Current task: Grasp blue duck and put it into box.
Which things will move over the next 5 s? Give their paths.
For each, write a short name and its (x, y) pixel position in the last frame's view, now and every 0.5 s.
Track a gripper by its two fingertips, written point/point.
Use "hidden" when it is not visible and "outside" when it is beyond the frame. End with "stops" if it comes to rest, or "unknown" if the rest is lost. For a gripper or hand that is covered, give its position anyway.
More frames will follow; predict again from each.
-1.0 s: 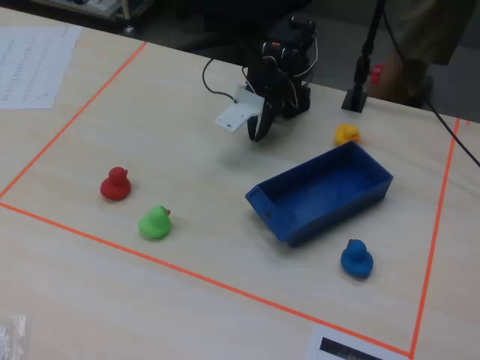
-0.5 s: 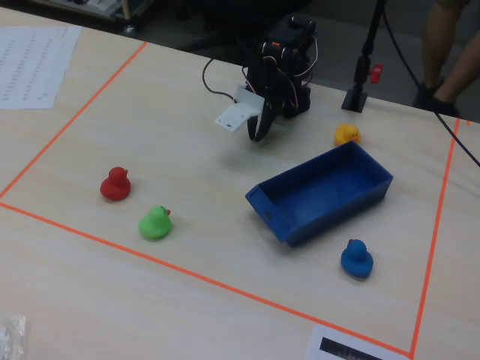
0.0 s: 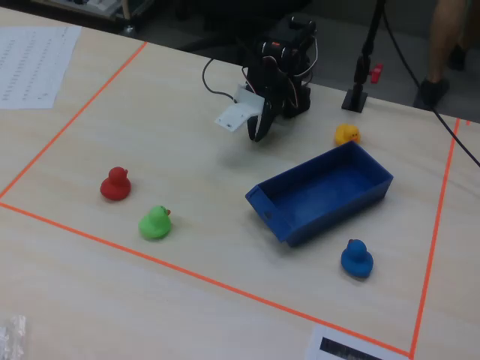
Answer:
gripper: (254, 141)/(254, 141) (254, 141)/(254, 141) (254, 141)/(254, 141) (247, 127)/(266, 135) (301, 138)/(334, 137) (355, 199)/(392, 195) (364, 227)/(401, 223) (347, 246)/(383, 243) (342, 254)/(375, 253) (347, 258)/(380, 257) (345, 254)/(352, 254)

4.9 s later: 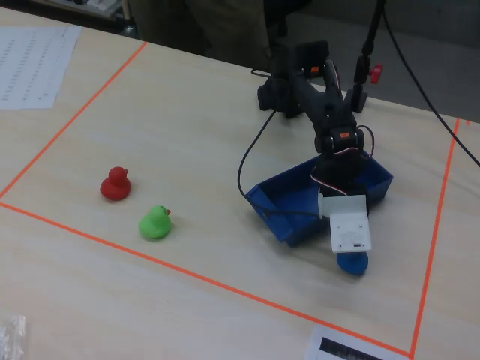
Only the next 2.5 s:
blue rubber duck: (353, 256) (347, 238) (330, 199) (321, 179) (325, 185) (325, 185)
gripper: (345, 255)/(353, 254) (340, 233)/(346, 233) (317, 166)/(322, 166) (300, 170)/(328, 175) (246, 140)/(248, 140) (252, 147)/(252, 147)

